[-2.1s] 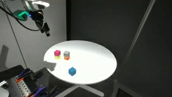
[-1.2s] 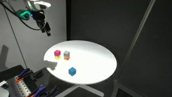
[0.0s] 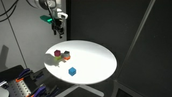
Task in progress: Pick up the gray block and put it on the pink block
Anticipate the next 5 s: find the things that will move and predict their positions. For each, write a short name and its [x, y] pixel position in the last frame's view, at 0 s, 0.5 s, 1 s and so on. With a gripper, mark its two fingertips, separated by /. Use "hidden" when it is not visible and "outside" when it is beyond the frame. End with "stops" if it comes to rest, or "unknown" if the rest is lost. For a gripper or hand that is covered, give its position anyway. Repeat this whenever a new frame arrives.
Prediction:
gripper: [60, 38]/[55, 35] [65, 43]/[60, 40] [68, 48]/[63, 45] [72, 51]/[66, 48] [71, 51]/[65, 49] [71, 51]/[65, 49] [70, 51]/[64, 49] [69, 52]/[63, 50] [70, 53]/[64, 51] [70, 54]/[64, 53] [69, 55]/[65, 54]

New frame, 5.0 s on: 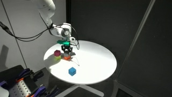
gray block: [67, 54] [67, 51] [65, 49] [62, 47] [59, 48] [57, 48] [56, 49] stops
gripper: [69, 55]/[65, 54] [69, 52]/[66, 51] [68, 48]/[64, 48] [64, 48]/[60, 47] [60, 49]/[57, 48] [59, 49]/[55, 49] [59, 49]/[55, 49] [60, 50]/[54, 49] [61, 50]/[53, 49] [59, 47]/[53, 45] [57, 42]/[52, 40]

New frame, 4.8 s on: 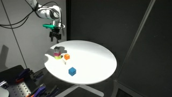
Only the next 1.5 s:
gripper: [58, 44]/[52, 42] [57, 40]/[53, 38] [58, 38]/[54, 36] [58, 38]/[54, 36]

